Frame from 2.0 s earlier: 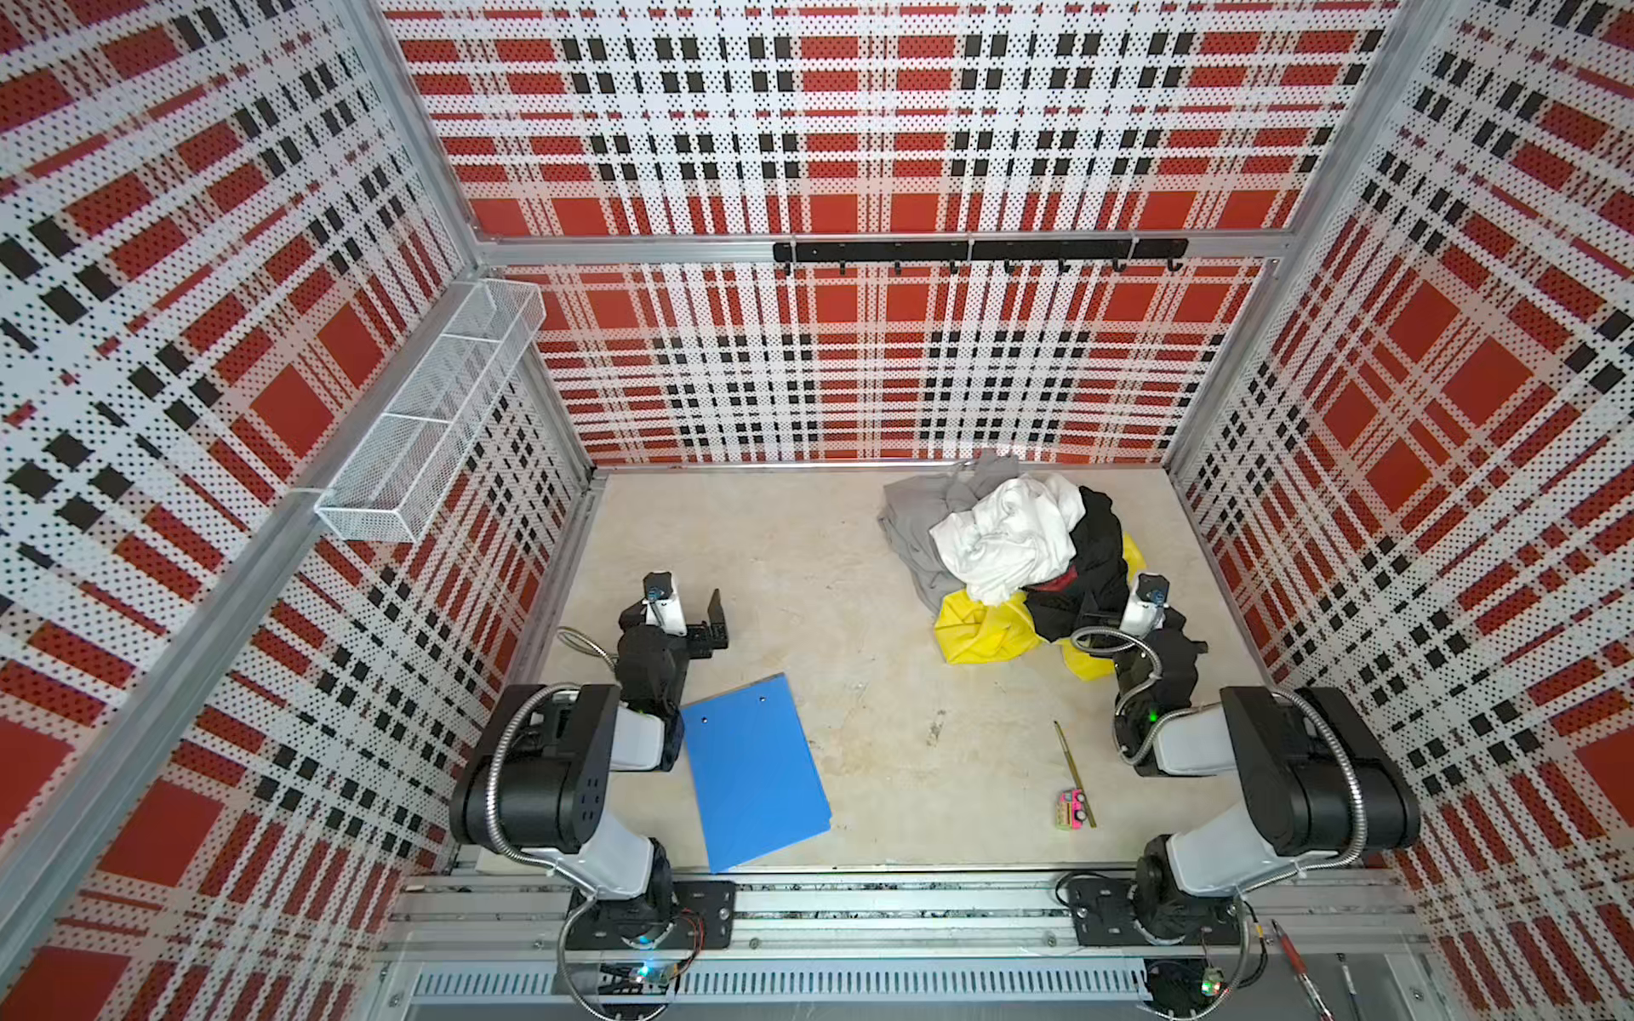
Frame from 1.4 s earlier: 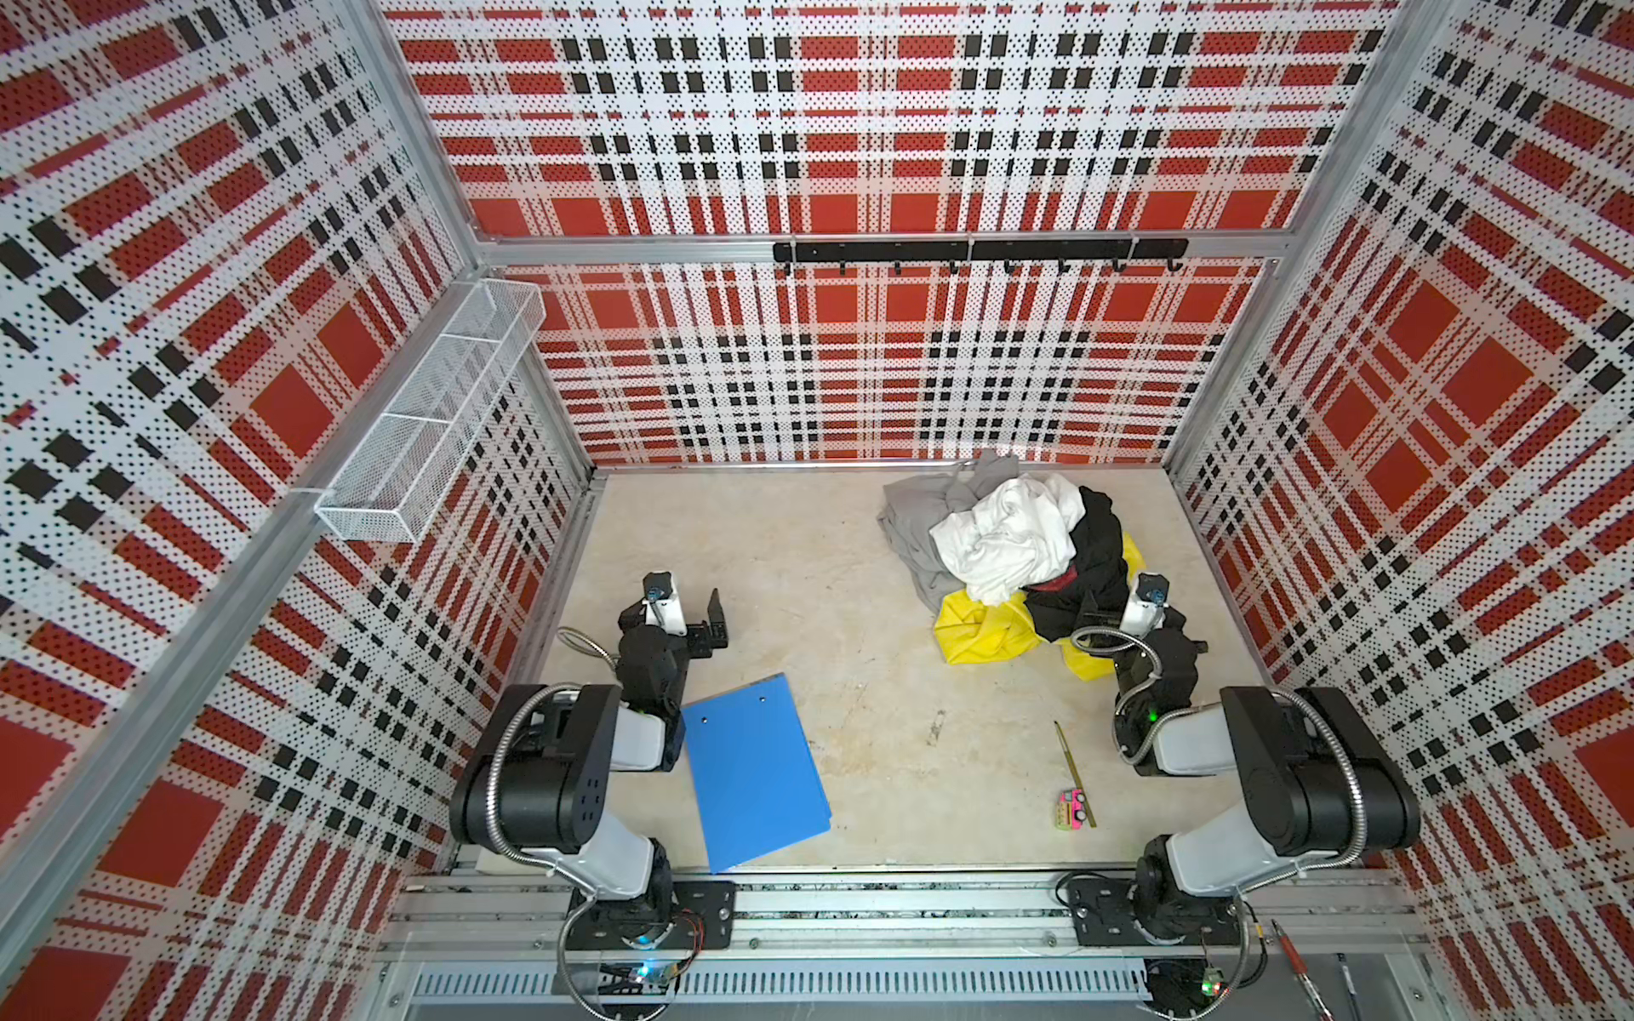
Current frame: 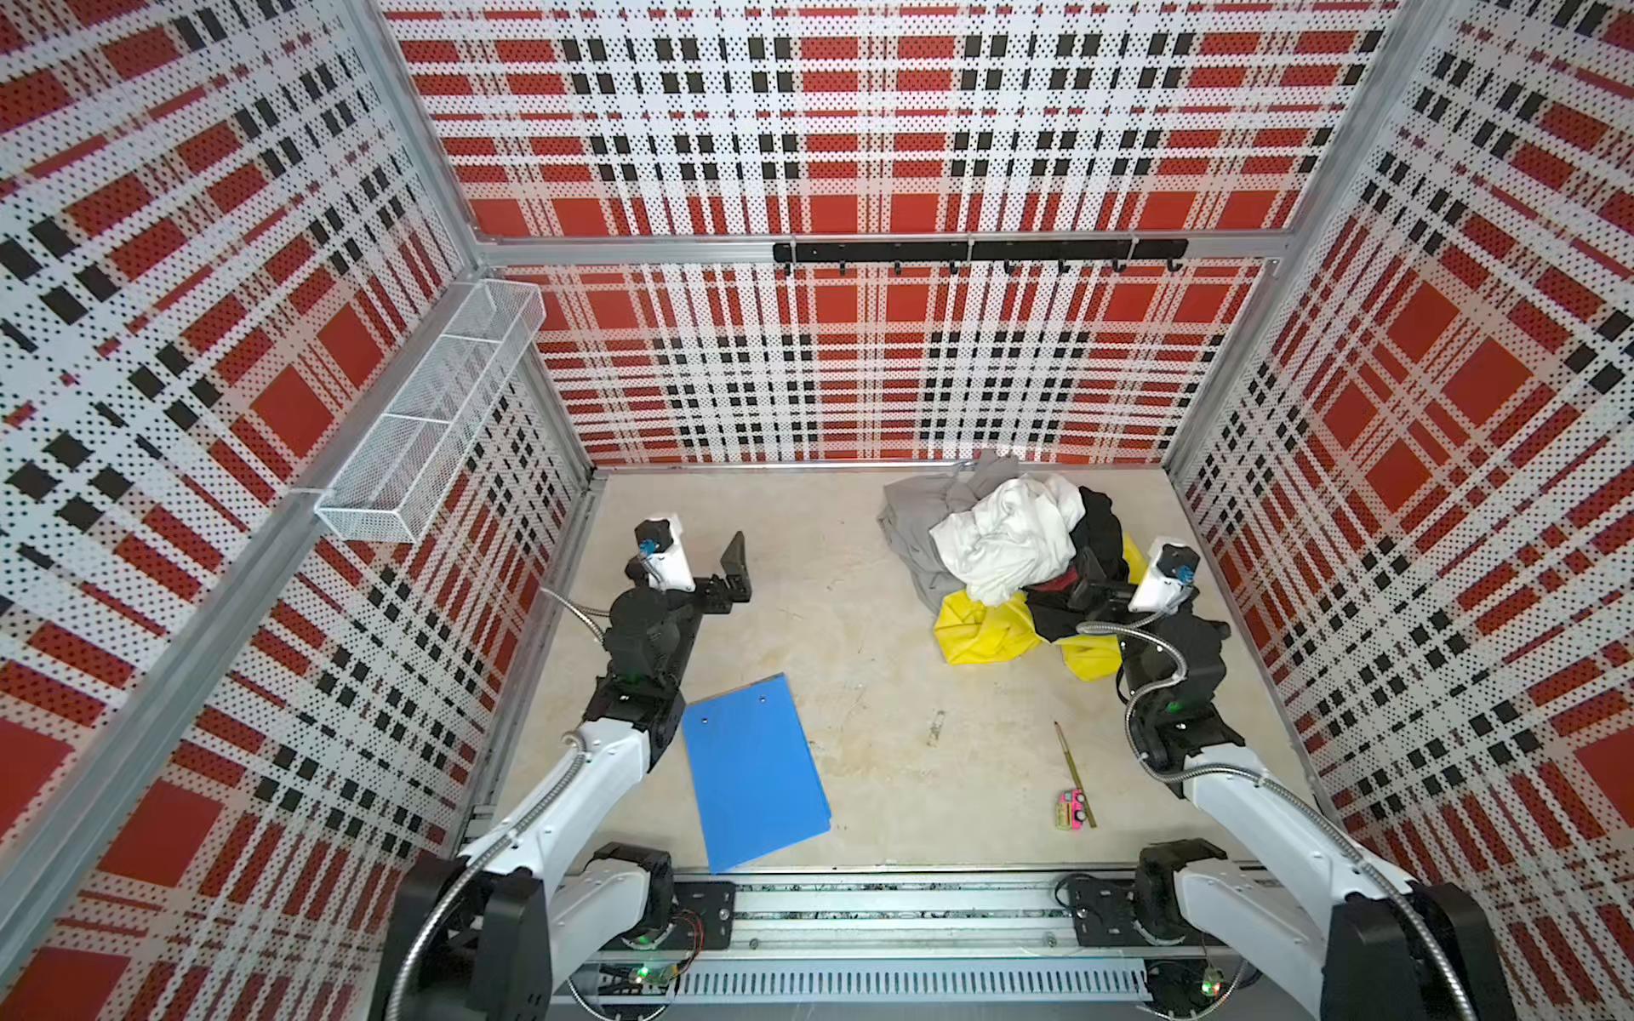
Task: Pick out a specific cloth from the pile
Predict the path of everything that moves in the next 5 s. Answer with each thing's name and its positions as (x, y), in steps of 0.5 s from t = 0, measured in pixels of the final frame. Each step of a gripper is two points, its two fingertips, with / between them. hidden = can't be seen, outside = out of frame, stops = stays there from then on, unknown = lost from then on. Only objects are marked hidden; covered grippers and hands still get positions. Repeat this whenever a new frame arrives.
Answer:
grey cloth: (940, 518) (940, 518) (940, 518) (940, 518) (944, 532) (969, 536) (958, 540) (963, 551) (975, 562) stops
white cloth: (1011, 536) (1011, 536) (1011, 536) (1018, 534) (1021, 548) (1029, 553) (1028, 544) (1037, 546) (1054, 562) stops
yellow cloth: (1034, 620) (1034, 620) (1034, 620) (1034, 620) (1039, 630) (1040, 630) (1049, 628) (1083, 630) (1113, 636) stops
black cloth: (1085, 569) (1085, 569) (1085, 569) (1085, 569) (1085, 569) (1091, 569) (1096, 564) (1118, 562) (1141, 554) stops
left gripper: (654, 536)/(740, 531) (748, 516)/(809, 526) (729, 563)/(788, 581) stops
right gripper: (1090, 577)/(1167, 577) (991, 523)/(1047, 528) (936, 518)/(956, 545) (934, 521)/(943, 532) (975, 518)/(980, 526) (1044, 560)/(1049, 570) (973, 570)/(981, 600) (975, 613)/(985, 638) (988, 572)/(998, 605) (947, 541)/(955, 577) (936, 584)/(945, 610)

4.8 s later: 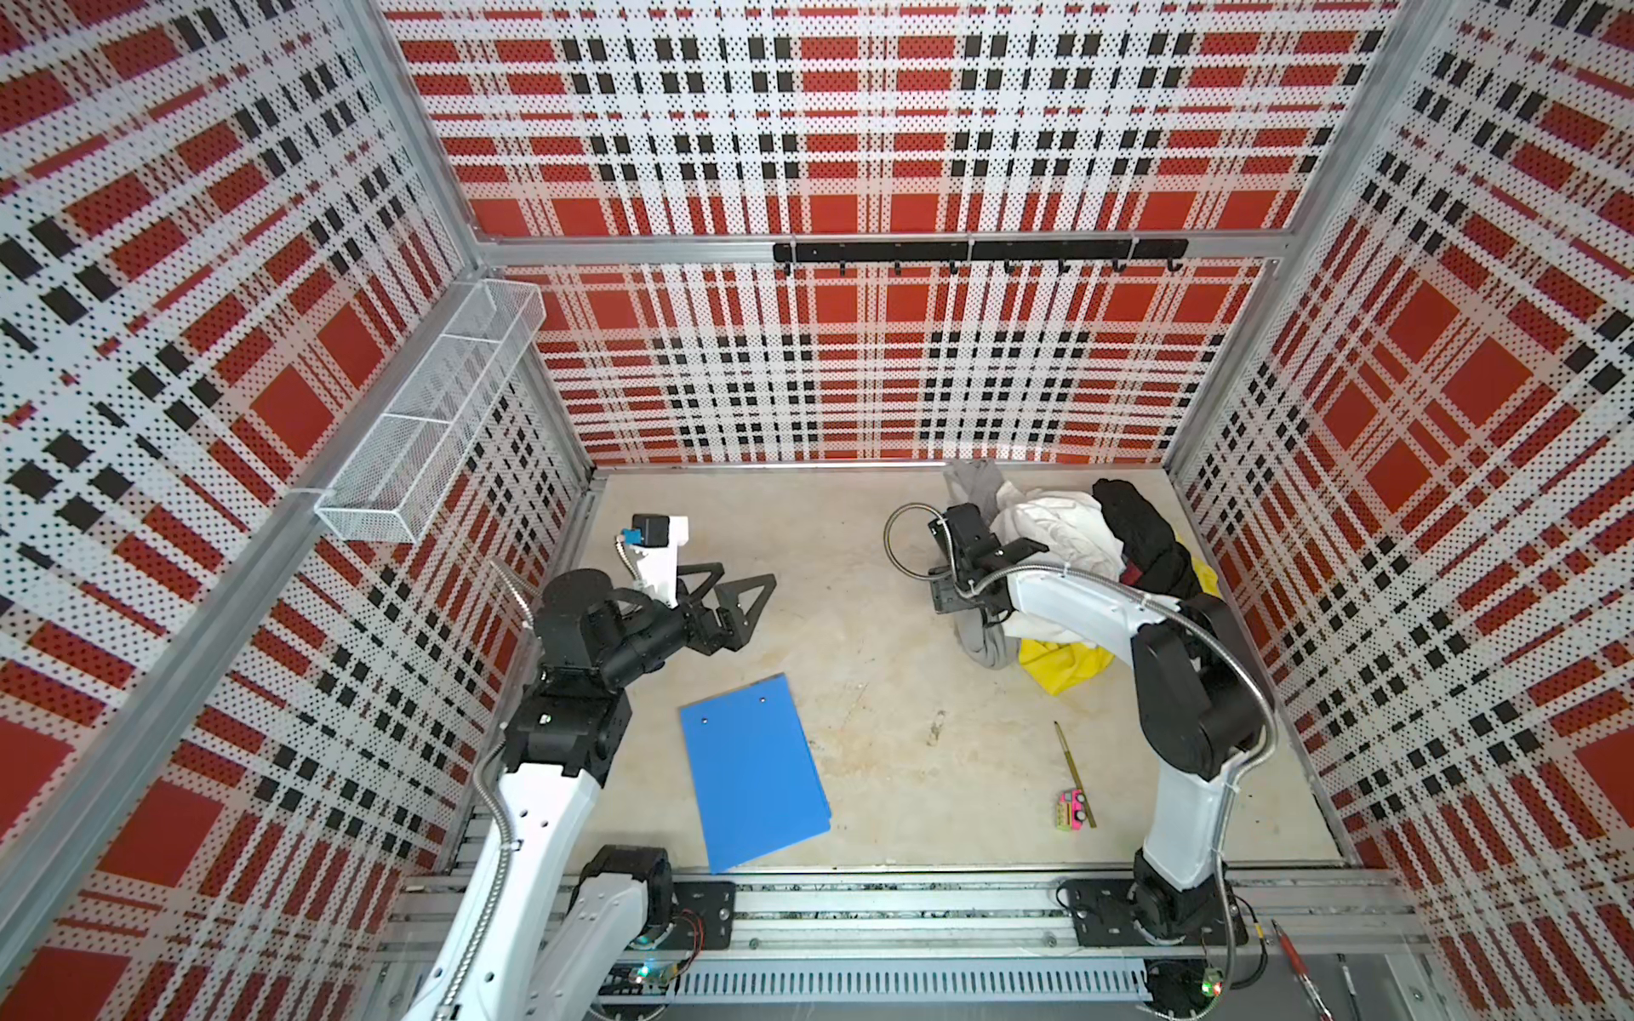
grey cloth: (978, 564) (976, 564) (970, 545) (981, 499) (1019, 440) (1062, 383) (1068, 392) (1070, 399) (1054, 436) (1004, 507) (938, 514)
white cloth: (1059, 562) (1058, 562) (1057, 567) (1057, 569) (1061, 572) (1077, 572) (1076, 573) (1073, 574) (1070, 575) (1062, 583) (1040, 589)
left gripper: (720, 564)/(776, 577) (720, 564)/(776, 577) (722, 564)/(776, 577) (724, 564)/(778, 579) (738, 567)/(789, 584) (814, 579)/(861, 607) (919, 572)/(944, 594) (997, 560)/(1006, 574) (974, 525)/(979, 531) (929, 466)/(934, 475) (922, 390)/(927, 400)
right gripper: (934, 582)/(945, 613) (938, 588)/(947, 605) (962, 530)/(968, 539) (1015, 408)/(1022, 409) (1089, 268)/(1097, 262) (1182, 119)/(1195, 111) (1185, 139)/(1198, 131) (1180, 162)/(1193, 154) (1159, 237)/(1171, 230) (1095, 395)/(1112, 392) (993, 533)/(1024, 537)

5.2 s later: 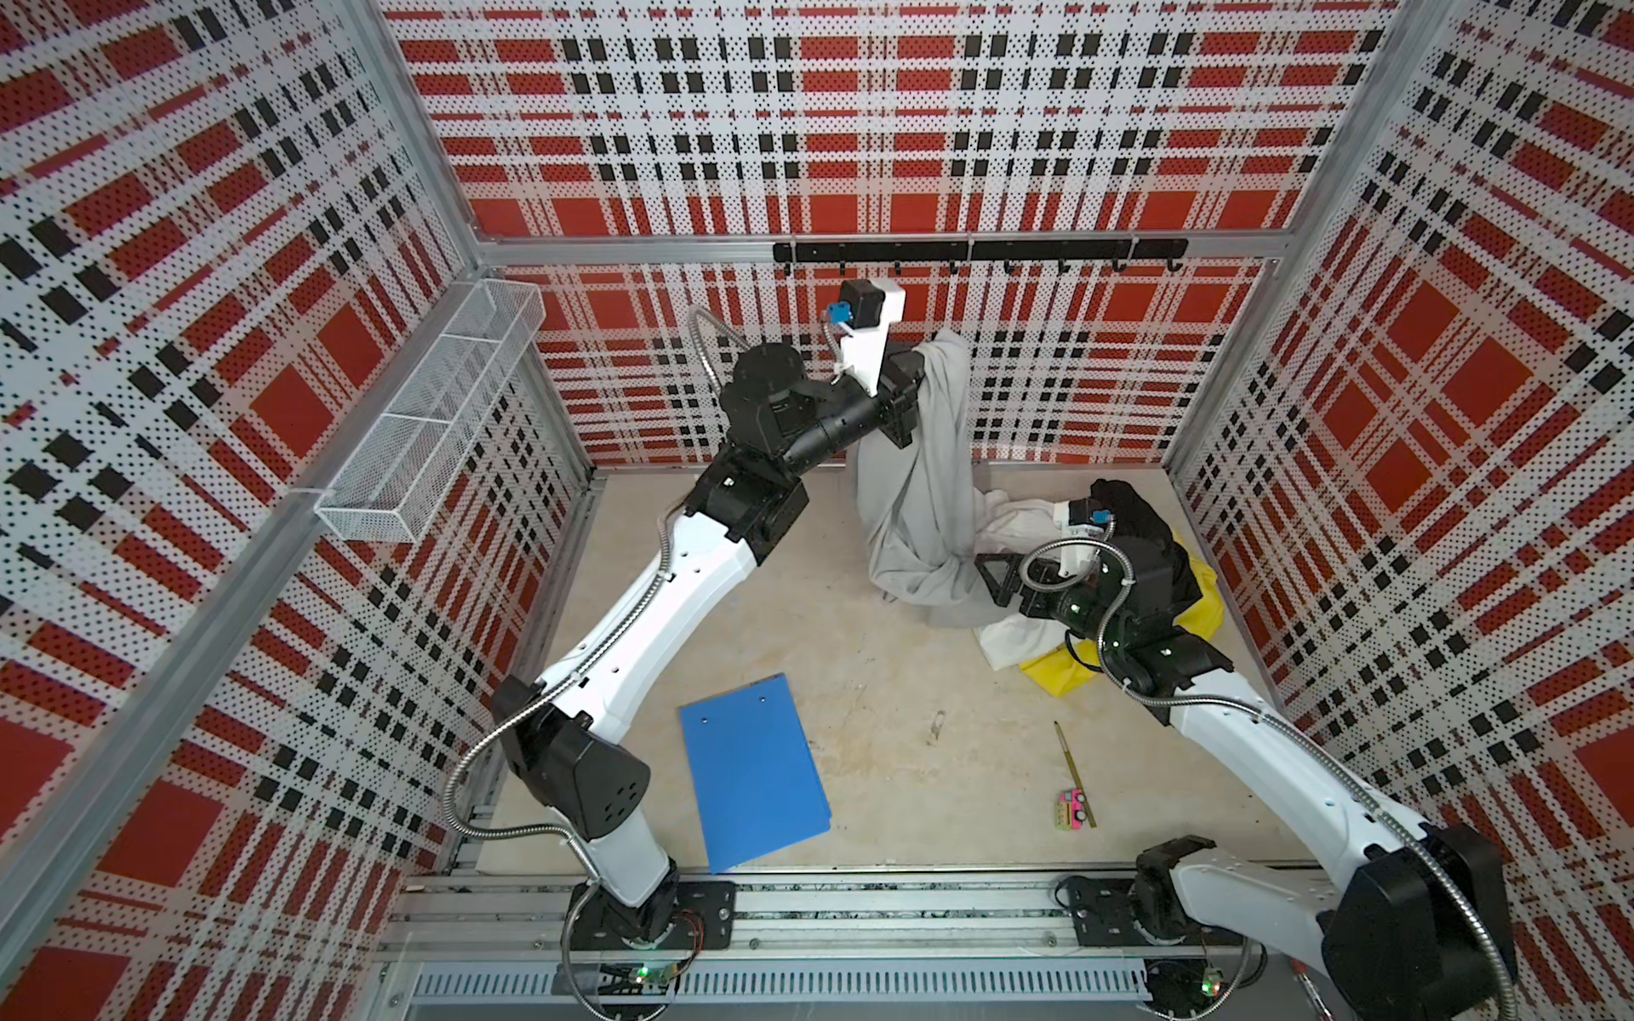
grey cloth: (927, 498) (966, 507) (959, 526) (963, 538) (955, 543) (961, 530) (968, 472) (911, 416) (839, 400) (832, 494) (828, 562)
left gripper: (922, 360)/(927, 370) (951, 375)/(953, 385) (954, 398)/(957, 410) (952, 418)/(954, 431) (948, 421)/(949, 441) (923, 422)/(929, 463) (845, 480)/(897, 526) (789, 536)/(848, 562) (769, 570)/(828, 589) (756, 597)/(815, 604) (748, 613)/(806, 615)
right gripper: (978, 556)/(1014, 562) (980, 549)/(1027, 538) (991, 555)/(1042, 529) (996, 542)/(1043, 512) (977, 543)/(997, 517) (991, 512)/(1010, 496) (1018, 423)/(1028, 408) (955, 306)/(965, 291) (880, 279)/(890, 267) (851, 403)/(860, 394) (843, 502)/(851, 494)

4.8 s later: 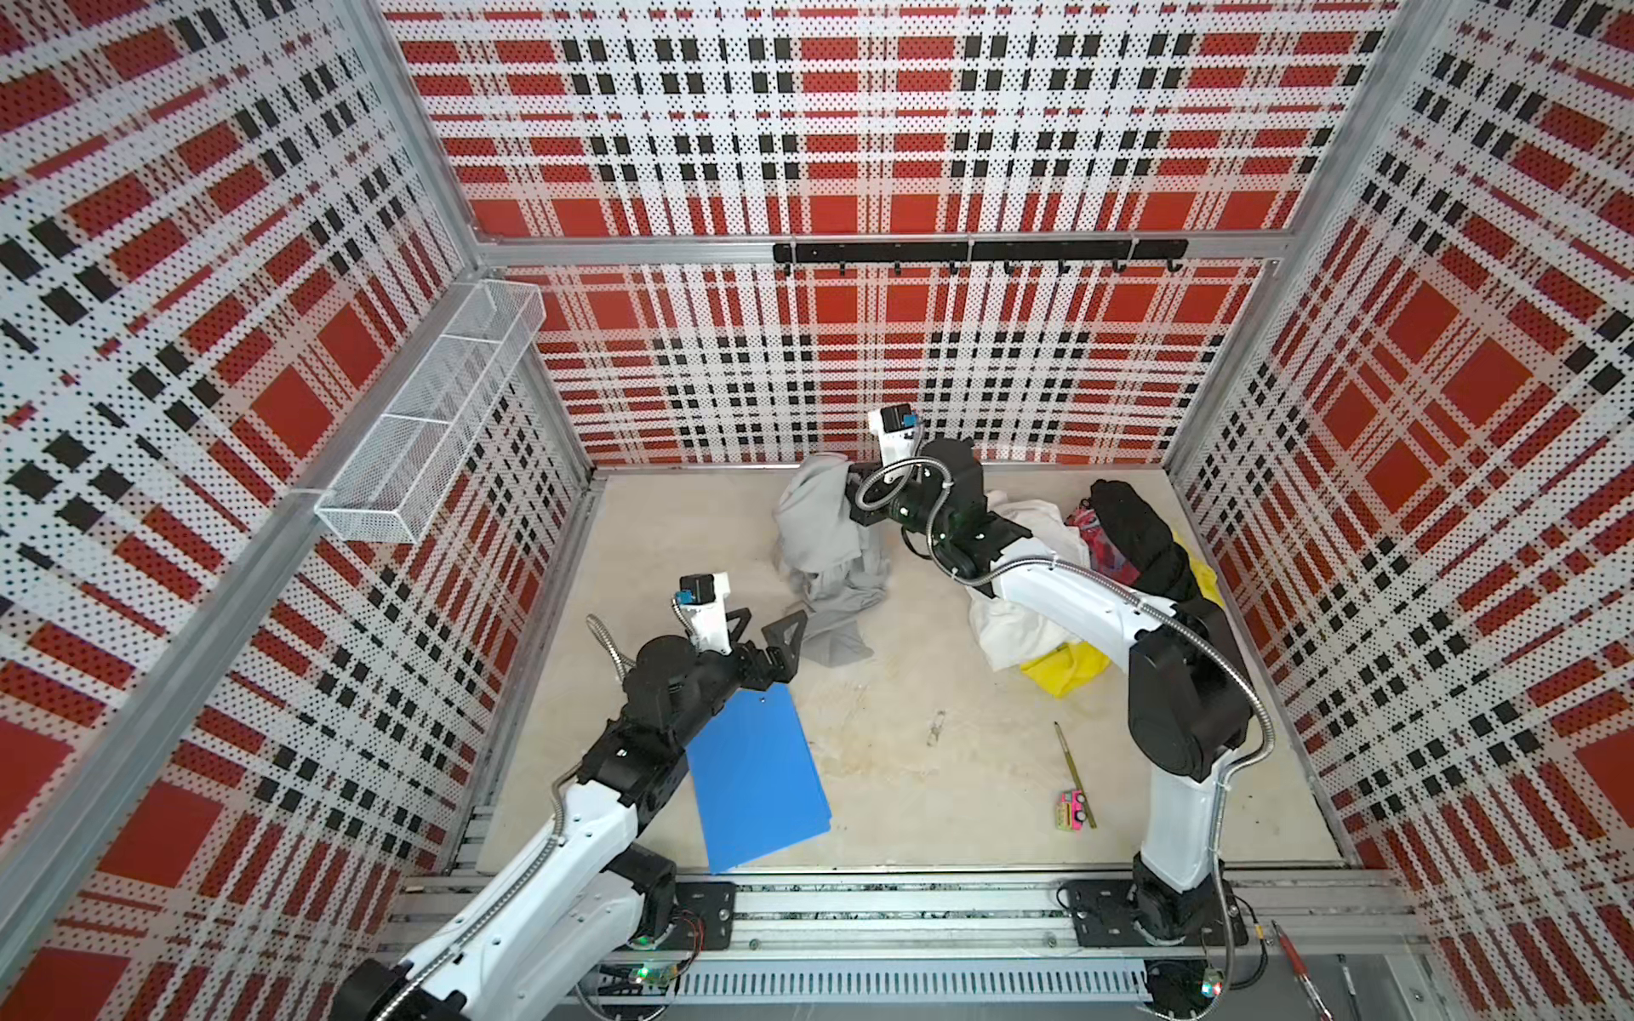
grey cloth: (827, 554) (830, 579) (827, 587) (812, 575) stops
left gripper: (748, 610)/(807, 613) (748, 618)/(804, 620) (753, 623)/(809, 625) (753, 630)/(808, 630) (753, 636)/(807, 633) (757, 634)/(810, 633) (766, 627)/(821, 629) (748, 609)/(807, 611) (674, 616)/(741, 612) (642, 619)/(713, 612) (634, 608)/(706, 598)
right gripper: (842, 485)/(850, 477) (845, 536)/(853, 528) (837, 595)/(840, 585) (817, 579)/(821, 568) (806, 565)/(814, 548) (829, 563)/(850, 543) (872, 573)/(912, 557) (974, 607)/(1036, 585) (1032, 628)/(1101, 614) (1047, 625)/(1117, 622) (1081, 605)/(1151, 605)

